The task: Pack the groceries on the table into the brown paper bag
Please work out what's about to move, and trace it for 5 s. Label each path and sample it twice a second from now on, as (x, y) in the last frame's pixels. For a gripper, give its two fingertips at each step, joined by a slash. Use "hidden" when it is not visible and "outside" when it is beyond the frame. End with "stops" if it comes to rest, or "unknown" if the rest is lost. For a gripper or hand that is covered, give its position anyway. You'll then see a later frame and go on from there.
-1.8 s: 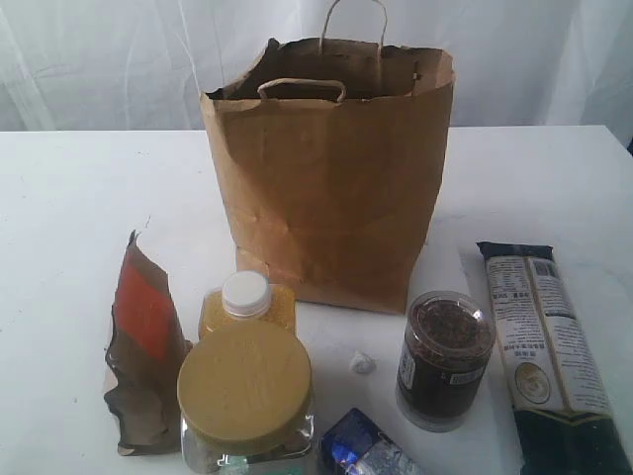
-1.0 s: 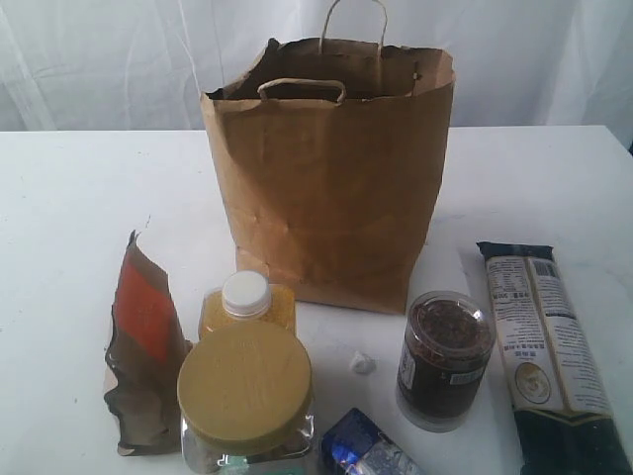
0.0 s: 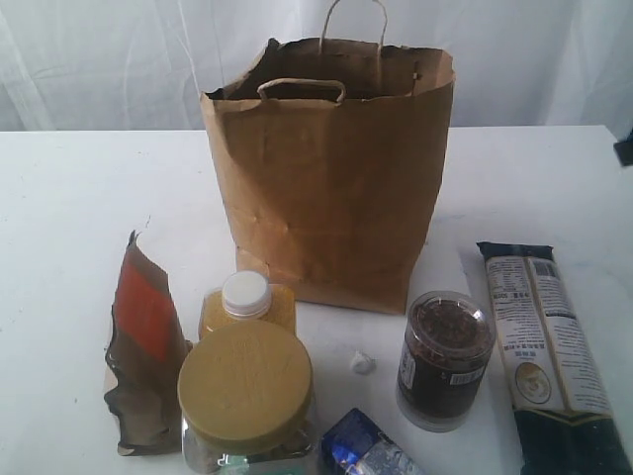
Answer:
clear jar of dark grains: (444, 361) (444, 361) (444, 361) (444, 361) (444, 362) (420, 328) (358, 243) (297, 158) (301, 74) (329, 9) (369, 65)
robot's right gripper: outside (515, 242)/(515, 242) (474, 315)/(528, 268) (413, 329)/(475, 288) (415, 361)/(467, 324) (419, 359)/(469, 322) (431, 348)/(481, 308) (330, 150)/(393, 144) outside outside (342, 65)/(391, 21)

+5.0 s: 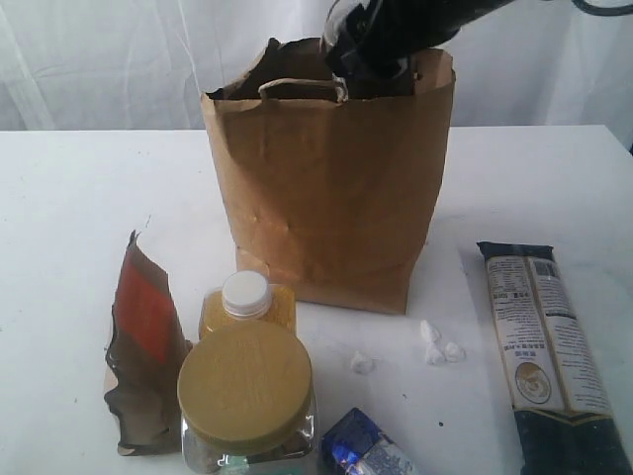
clear jar of dark grains: (369, 65) (387, 77) (399, 84) hidden hidden hidden hidden hidden hidden hidden hidden
robot's right gripper: (342, 65)/(391, 21) (361, 73)/(416, 35) (361, 80)/(417, 42) (359, 66)/(418, 29) outside outside (535, 5)/(535, 5) (316, 228)/(316, 228) (259, 244)/(259, 244) (246, 232)/(246, 232) (319, 185)/(319, 185)

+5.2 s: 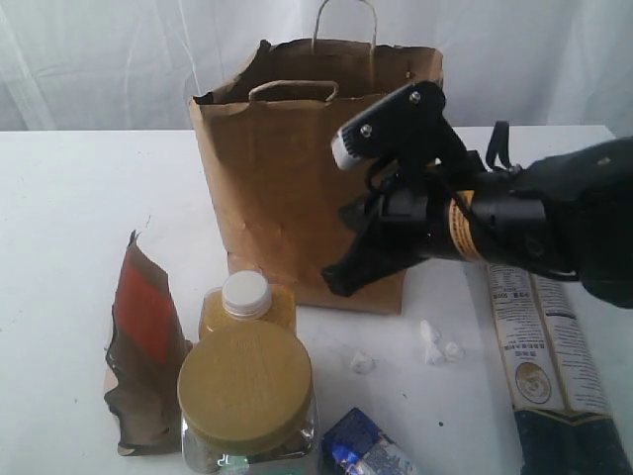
yellow grain bottle with white cap: (247, 341) (247, 341) (247, 341) (247, 341) (247, 341) (247, 341) (247, 341) (247, 341) (247, 341) (247, 341) (250, 355)
large clear jar with gold lid: (247, 411) (247, 411) (239, 412) (178, 420) (150, 418) stops
brown pouch with orange label: (145, 351) (145, 351) (145, 349) (139, 331) (131, 322) stops
robot's right gripper: (347, 217)/(347, 217) (482, 293)/(482, 293) (373, 425)/(373, 425) outside (255, 403)/(262, 364) (200, 386)/(251, 250) (222, 347)/(275, 235) (260, 391)/(269, 275) (235, 379)/(252, 273) (246, 387)/(266, 291) (255, 380)/(270, 319)

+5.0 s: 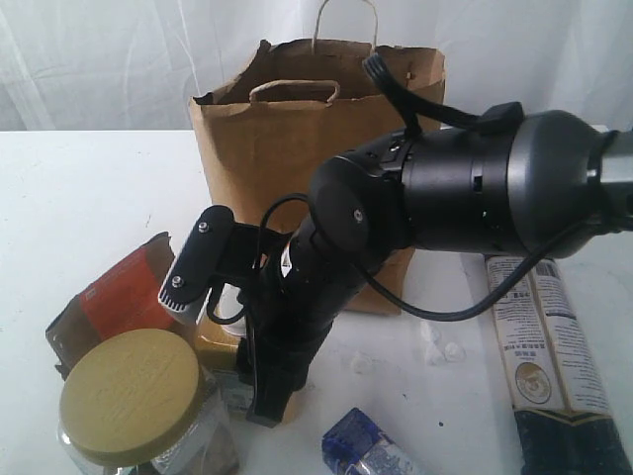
yellow grain bottle with white cap: (250, 355) (270, 363) (271, 314) (238, 238) hidden hidden (294, 57) (284, 69) (278, 76) hidden hidden
robot's right gripper: (255, 380)/(270, 319) (263, 383)/(280, 323) (275, 355)/(292, 288) (237, 268)/(279, 184) outside outside (269, 20)/outside (255, 84)/(308, 67) (249, 73)/(304, 59) (249, 72)/(304, 60) (235, 58)/(328, 40)

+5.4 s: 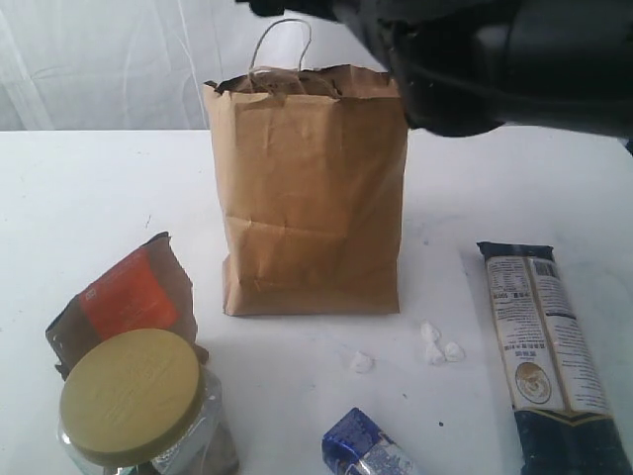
robot's right gripper: outside (476, 38)/(601, 13) (479, 65)/outside outside outside (559, 14)/(559, 14) outside outside (597, 358)/(597, 357) (552, 146)/(553, 146) (423, 265)/(423, 265)

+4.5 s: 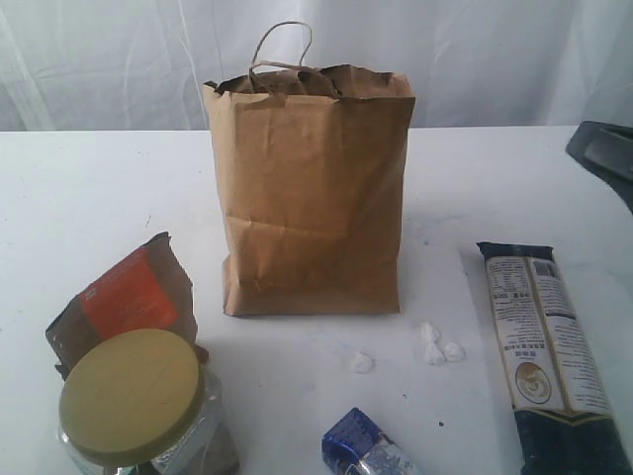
large clear jar with gold lid: (146, 418) (146, 418) (146, 418) (124, 424) (124, 424) (89, 406) (65, 395) (65, 395) (51, 407) (36, 420) (31, 425)
brown pouch with orange label: (130, 321) (130, 321) (130, 321) (129, 322) (129, 322) (118, 319) (112, 317) stops
robot's right gripper: (567, 143)/(567, 143) (430, 257)/(430, 256) (290, 370)/(290, 370) (213, 440)/(213, 440) outside outside outside (187, 361)/(187, 361) (183, 320)/(183, 320) (112, 340)/(112, 339) outside

